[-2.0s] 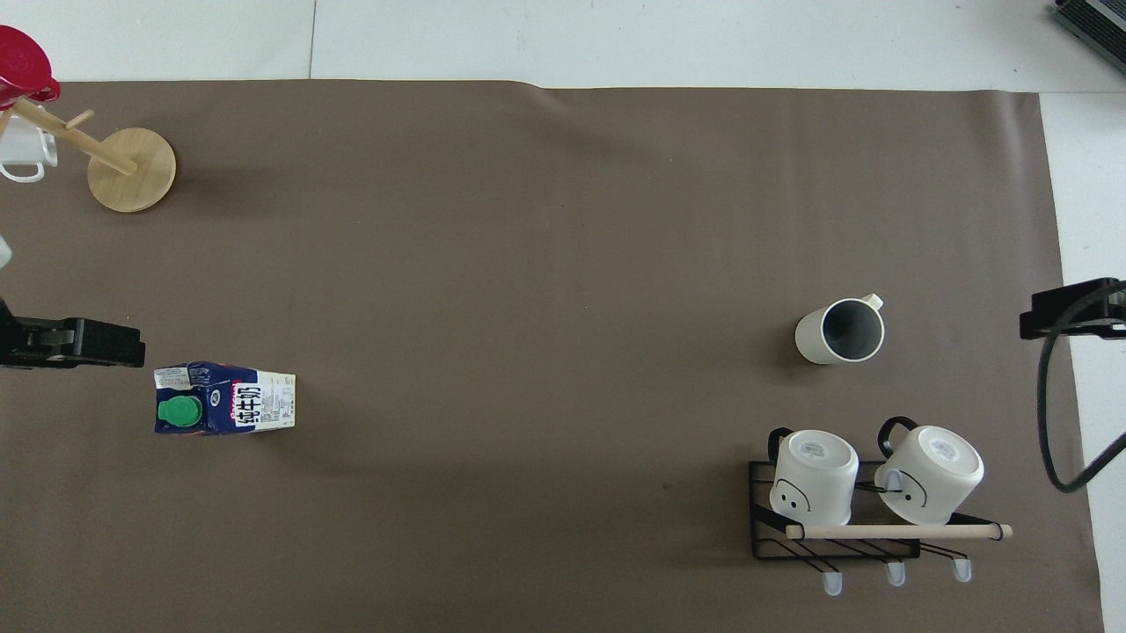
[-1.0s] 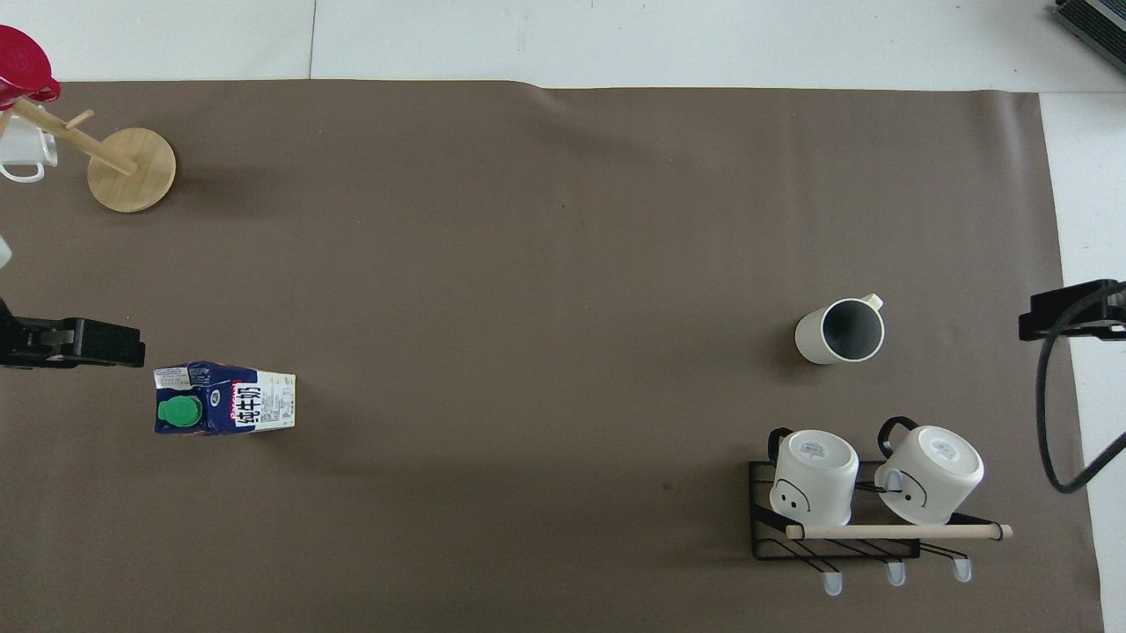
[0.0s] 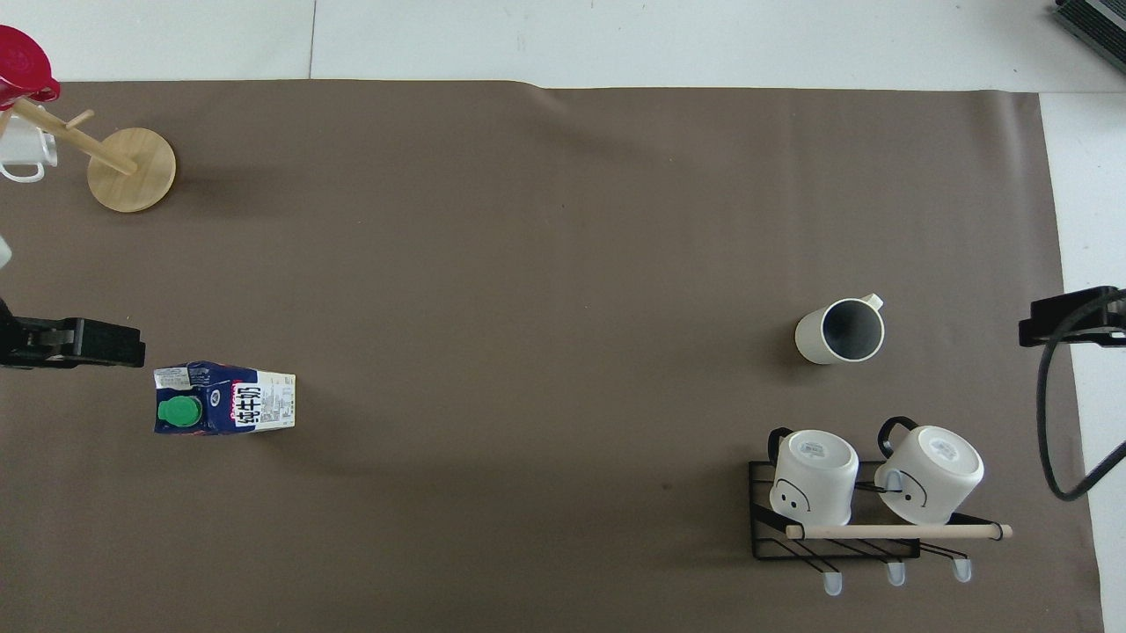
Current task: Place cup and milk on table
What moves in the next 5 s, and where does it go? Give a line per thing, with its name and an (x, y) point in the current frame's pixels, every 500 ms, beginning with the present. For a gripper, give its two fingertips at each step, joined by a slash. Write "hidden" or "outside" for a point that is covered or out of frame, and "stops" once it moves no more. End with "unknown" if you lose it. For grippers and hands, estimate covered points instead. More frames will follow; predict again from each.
robot's right gripper: outside/(1030, 333) outside/(1026, 335) (1122, 353)/(1015, 343) (1050, 326)/(957, 317) (947, 309)/(870, 303) (878, 308)/(811, 307) (849, 324)/(784, 322) (847, 325)/(784, 323) (832, 327)/(794, 325) (815, 326)/(812, 326) (815, 322)/(812, 322)

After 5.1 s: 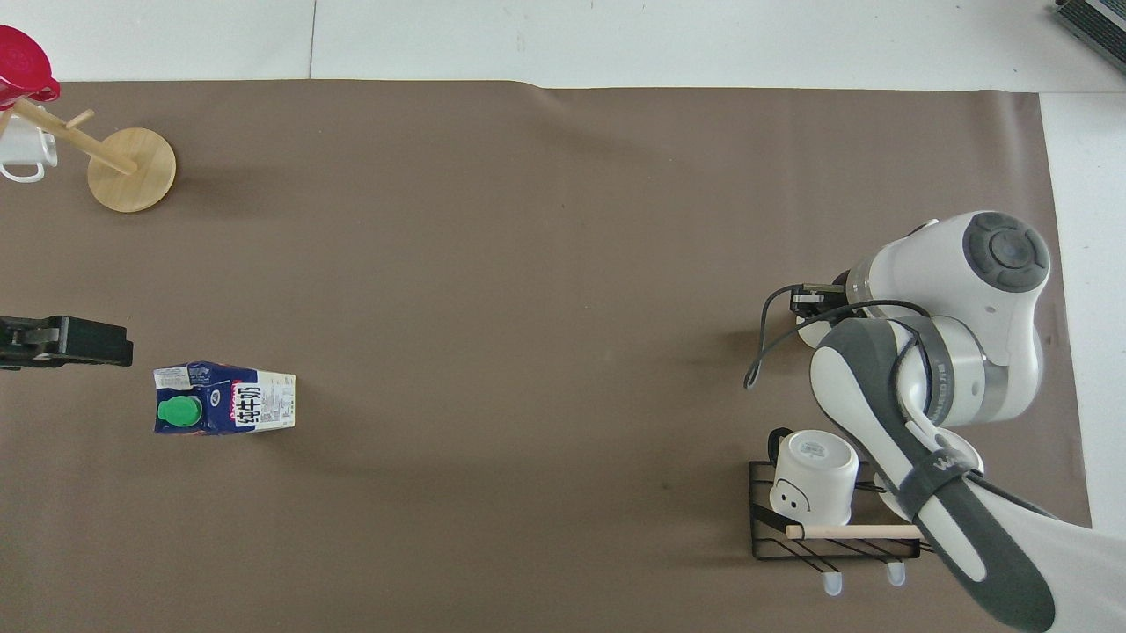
white cup with dark interior: (838, 320) (790, 297) (708, 305) (663, 315) hidden hidden hidden hidden hidden (603, 350) (603, 350)
robot's left gripper: (120, 352)/(14, 357) (120, 352)/(15, 357) (121, 361)/(16, 366) (126, 375)/(21, 379) (135, 380)/(29, 383) (147, 395)/(47, 391) (159, 413)/(63, 403) (181, 408)/(91, 398) (194, 402)/(107, 391) (204, 400)/(119, 389) (224, 391)/(142, 381)
robot's right gripper: (816, 315)/(813, 314) (779, 283)/(776, 282) (686, 289)/(682, 288) (612, 316)/(609, 314) (595, 325)/(592, 324) (590, 336)/(587, 336) (587, 344)/(584, 343) (582, 350)/(579, 350) (596, 352)/(563, 348) (632, 318)/(565, 309) (727, 294)/(652, 282)

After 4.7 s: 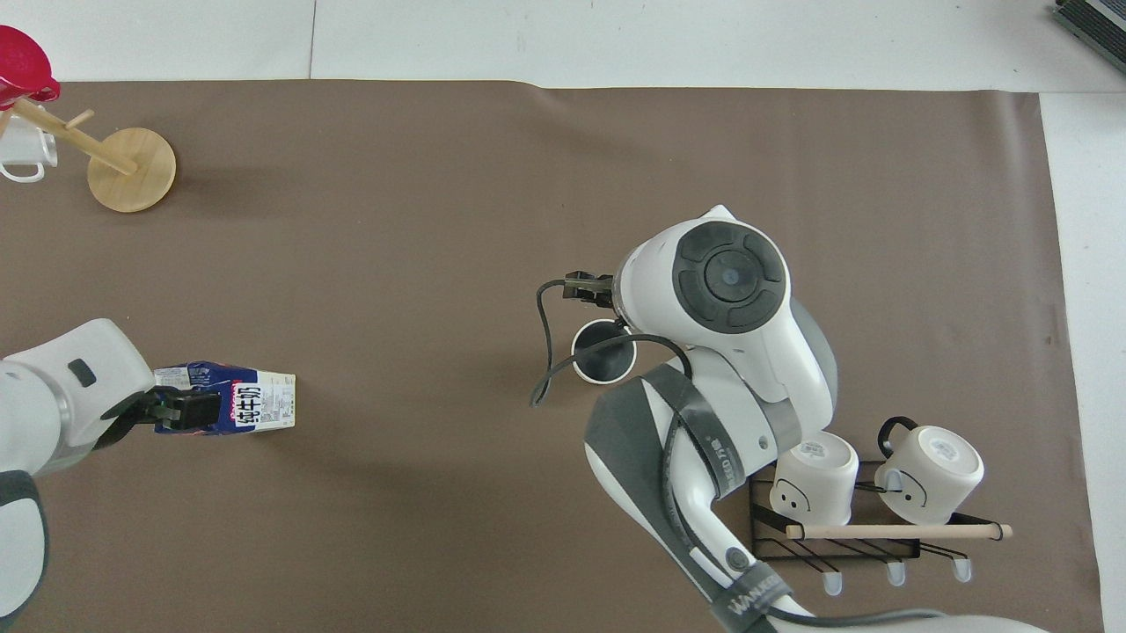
blue milk carton with green cap: (225, 399) (225, 399) (225, 399) (227, 397) (237, 391) (274, 374) (335, 351) (420, 349) (474, 348) (498, 342) (497, 338)
robot's left gripper: (207, 395)/(122, 384) (230, 393)/(150, 382) (234, 391)/(157, 382) (226, 388)/(175, 385) (225, 384)/(187, 384) (261, 361)/(222, 364) (327, 339)/(287, 345) (422, 332)/(384, 339) (477, 334)/(440, 341) (507, 326)/(471, 333) (508, 327)/(472, 333)
robot's right gripper: (665, 303)/(594, 293) (773, 281)/(697, 268) (950, 271)/(865, 259) (1026, 286)/(930, 271) outside/(1046, 298) outside/(1025, 306) outside/(1023, 321) outside/(1020, 330) outside/(1023, 332) outside/(1029, 332) outside/(1042, 335)

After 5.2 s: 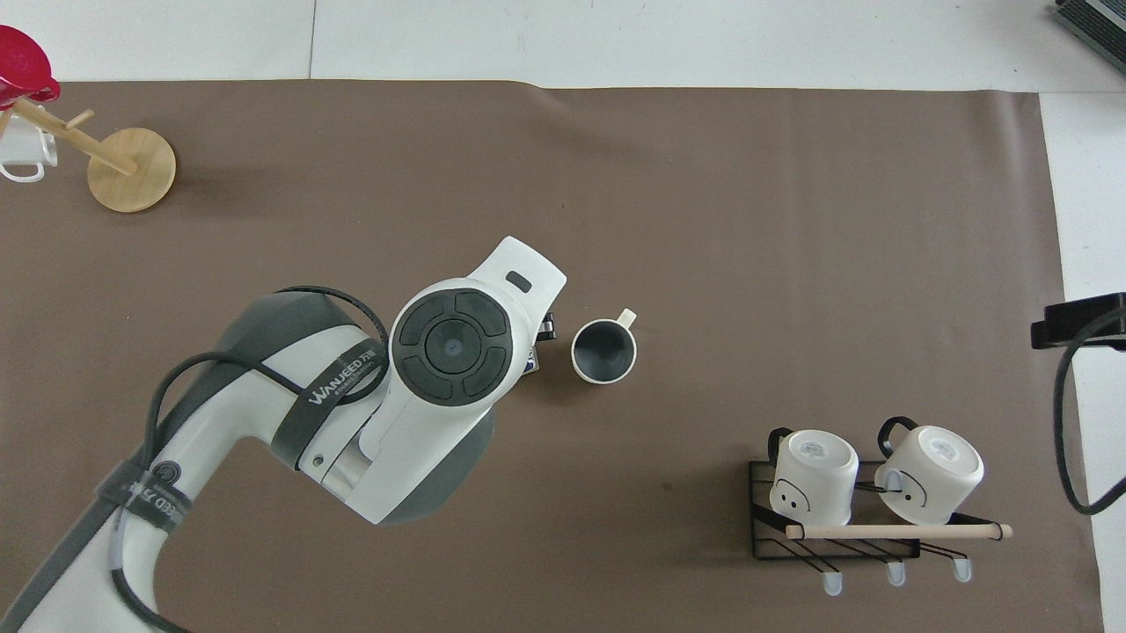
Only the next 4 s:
robot's left gripper: (509, 328)/(473, 334) (517, 327)/(470, 334) (531, 322)/(457, 334) (512, 305)/(432, 322) (419, 294)/(329, 305) (247, 292)/(145, 295) (180, 300)/(77, 303) (140, 306)/(34, 311) (132, 309)/(25, 309)

